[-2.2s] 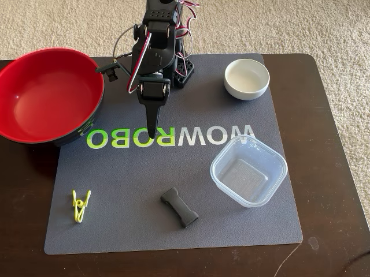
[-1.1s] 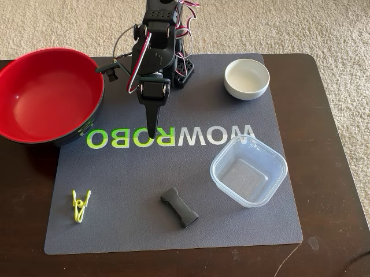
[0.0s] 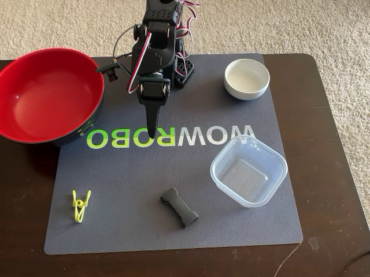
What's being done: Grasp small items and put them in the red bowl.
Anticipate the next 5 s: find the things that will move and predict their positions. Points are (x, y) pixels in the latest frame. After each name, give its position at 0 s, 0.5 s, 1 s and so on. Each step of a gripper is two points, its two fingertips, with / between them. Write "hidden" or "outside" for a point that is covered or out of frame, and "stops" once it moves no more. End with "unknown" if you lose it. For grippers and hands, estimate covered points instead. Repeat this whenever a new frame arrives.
clear plastic container: (249, 171) (249, 171) (249, 171) (249, 171) (249, 171) (245, 170) (176, 137) (128, 110) (85, 86) (42, 61) (44, 87)
black robot gripper: (152, 137)/(152, 138) (152, 137)/(152, 138) (154, 136)/(156, 136) (175, 66)/(199, 65) (209, 157)/(232, 162) (208, 168)/(219, 169) (155, 117)/(156, 116) (119, 89)/(119, 89) (88, 67)/(87, 68) (57, 45)/(55, 47) (47, 56)/(31, 71)

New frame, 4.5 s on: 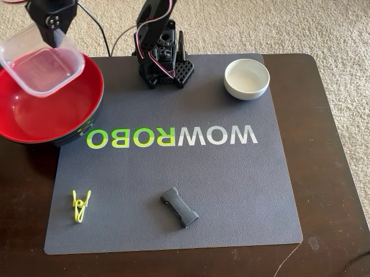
clear plastic container: (42, 61) (44, 87) (45, 103) stops
small white bowl: (247, 79) (247, 79) (247, 79) (247, 79) (247, 79) (247, 79) (254, 91) (199, 87) (129, 77) (70, 73) (58, 88)
black robot gripper: (57, 45)/(55, 47) (47, 56)/(31, 71) (85, 93)/(82, 109) (178, 128)/(204, 124) (222, 110)/(245, 90) (231, 106)/(245, 89) (238, 112)/(244, 104) (192, 96)/(194, 93) (133, 74)/(133, 74) (85, 61)/(83, 64) (84, 84)/(82, 87)

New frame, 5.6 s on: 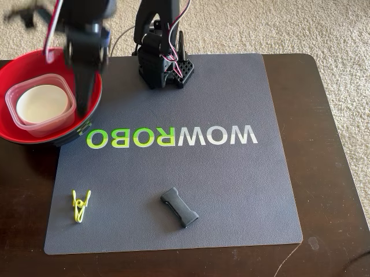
black bone-shaped piece: (179, 208) hidden hidden hidden hidden (89, 161) (66, 63) (53, 96) (51, 104) hidden (51, 104)
black robot gripper: (83, 112)/(81, 115) (114, 149)/(126, 149) (145, 186)/(171, 183) (164, 209)/(193, 204) (151, 205)/(163, 204) (85, 162)/(86, 168) (64, 62)/(60, 69) (54, 73)/(43, 91) (67, 92)/(63, 104) (51, 197)/(51, 211) (66, 202)/(84, 212)

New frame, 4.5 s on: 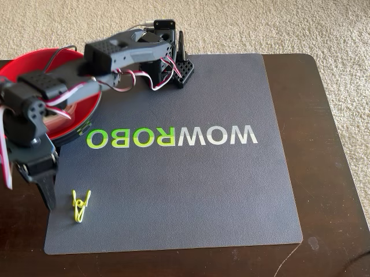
yellow clip: (80, 205) (80, 205) (85, 206) (105, 164) (105, 164) (105, 164) (105, 164) (102, 163) (101, 152) (87, 106) (70, 75)
black robot gripper: (51, 197)/(51, 211) (66, 202)/(84, 212) (80, 207)/(91, 215) (69, 200)/(69, 207) (79, 178)/(87, 186) (89, 156)/(106, 165) (95, 158)/(113, 168) (97, 161)/(111, 171) (99, 152)/(107, 160) (86, 107)/(87, 114) (65, 63)/(60, 76)

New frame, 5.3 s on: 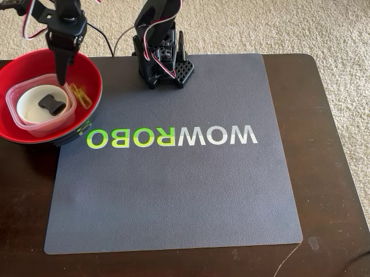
yellow clip: (80, 96) (77, 103) stops
black robot gripper: (71, 65)/(61, 85) (99, 92)/(97, 98) (130, 106)/(129, 110) (161, 121)/(162, 122) (149, 128)/(149, 129) (153, 128)/(153, 129) stops

